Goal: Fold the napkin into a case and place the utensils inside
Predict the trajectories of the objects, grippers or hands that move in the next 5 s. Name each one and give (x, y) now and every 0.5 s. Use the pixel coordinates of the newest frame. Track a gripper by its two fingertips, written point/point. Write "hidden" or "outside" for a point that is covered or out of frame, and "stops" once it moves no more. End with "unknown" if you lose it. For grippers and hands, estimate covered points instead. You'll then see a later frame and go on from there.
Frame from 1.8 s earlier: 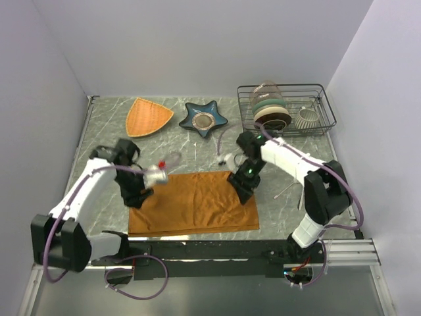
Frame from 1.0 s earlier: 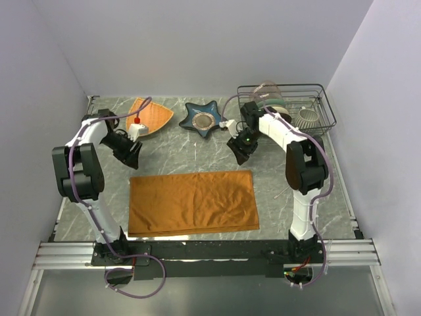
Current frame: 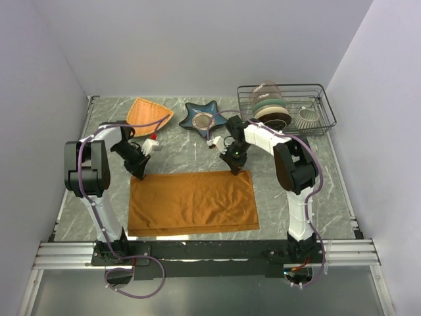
orange-brown cloth napkin: (193, 203) (194, 182) (194, 177) stops
robot's left gripper: (143, 179)/(143, 179) (144, 152)/(146, 154) (136, 167)/(141, 174) (137, 187)/(143, 196) (136, 187)/(141, 195) (137, 187)/(141, 196) (138, 188)/(141, 196) (140, 191)/(143, 200) (141, 195)/(143, 202) (142, 198)/(142, 198) (142, 198)/(142, 198)
robot's right gripper: (235, 174)/(235, 174) (234, 149)/(237, 143) (242, 172)/(245, 166) (240, 192)/(243, 185) (241, 198)/(244, 192) (242, 198)/(244, 192) (242, 194)/(243, 192) stops

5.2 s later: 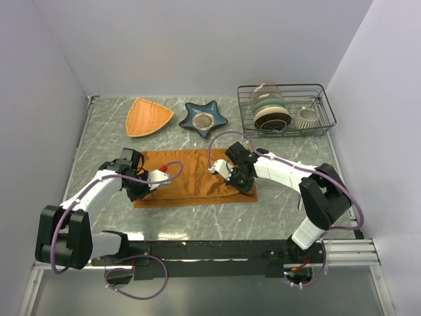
robot's left gripper: (142, 195)/(143, 198) (144, 196)/(145, 202) (144, 199)/(144, 199) (144, 197)/(144, 198) (144, 195)/(145, 200) (144, 197)/(144, 197) (143, 197)/(143, 197) (144, 201)/(144, 201) stops

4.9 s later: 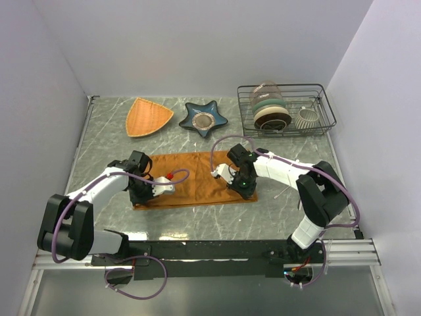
robot's left gripper: (144, 204)/(144, 204) (142, 185)/(145, 194) (134, 164)/(142, 170) (129, 164)/(137, 163) (130, 184)/(137, 182) (132, 185)/(138, 183) (137, 185)/(137, 184) (139, 180)/(139, 180) (143, 175)/(143, 175) (128, 183)/(136, 180) (133, 183)/(139, 181)
robot's right gripper: (245, 198)/(245, 198) (242, 195)/(244, 191) (256, 173)/(259, 172) (255, 173)/(258, 173) (254, 177)/(257, 176) (252, 180)/(255, 180) stops

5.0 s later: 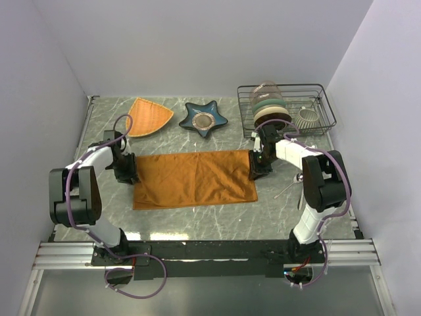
orange-brown cloth napkin: (195, 180) (196, 179) (202, 178) (210, 177) (219, 177) (224, 176) stops
robot's left gripper: (133, 183)/(139, 181) (138, 184)/(138, 184) (155, 171)/(155, 171) (189, 167)/(189, 167) (221, 165)/(221, 165) (241, 169)/(241, 169) (242, 170)/(246, 169) (203, 144)/(208, 144) (188, 154)/(192, 156) (197, 161)/(198, 161) (205, 169)/(205, 169)
robot's right gripper: (250, 179)/(253, 179) (249, 179)/(252, 179) (249, 179)/(252, 179) (249, 178)/(254, 178) (258, 174)/(263, 174) (265, 176)/(270, 177) (264, 177)/(270, 178) (260, 178)/(265, 179) (249, 169)/(253, 169) (223, 169)/(226, 168) (222, 171)/(226, 170)

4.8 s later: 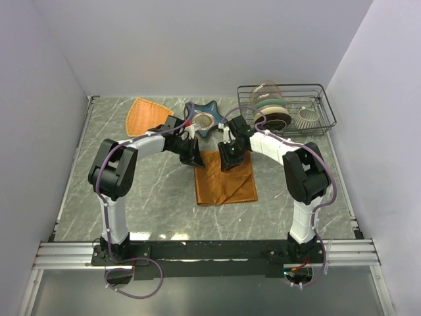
robot's left gripper: (205, 167)/(205, 167) (204, 172)/(204, 172) (204, 170)/(204, 170) (206, 166)/(207, 166) (209, 155)/(214, 157) (186, 154)/(193, 159) (178, 157)/(185, 161) (175, 155)/(182, 159) (172, 157)/(180, 160) stops
robot's right gripper: (222, 170)/(226, 169) (224, 177)/(228, 176) (238, 186)/(242, 185) (250, 190)/(252, 189) (247, 178)/(248, 178) (258, 195)/(260, 186) (257, 211)/(255, 200) (253, 204)/(253, 201) (250, 198)/(250, 198) stops

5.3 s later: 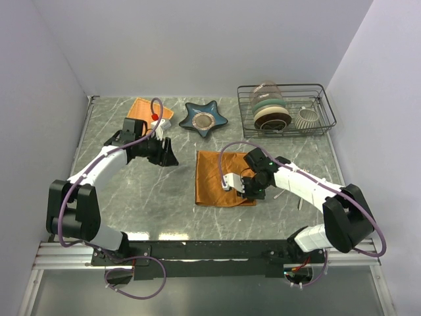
robot's left gripper: (171, 160)/(178, 163) (166, 158)/(174, 159) (158, 156)/(168, 156) (157, 156)/(167, 156) (158, 156)/(167, 157) (158, 156)/(168, 156) (159, 156)/(169, 156) (159, 135)/(173, 145) (194, 153)/(199, 158) (194, 174)/(198, 174) (196, 187)/(200, 186)
robot's right gripper: (249, 199)/(249, 199) (239, 181)/(239, 181) (216, 154)/(216, 154) (210, 155)/(210, 155) (207, 155)/(207, 155) (205, 153)/(205, 153) (203, 154)/(203, 147) (218, 125)/(230, 108) (232, 147)/(245, 142) (236, 168)/(245, 167) (238, 181)/(247, 181)

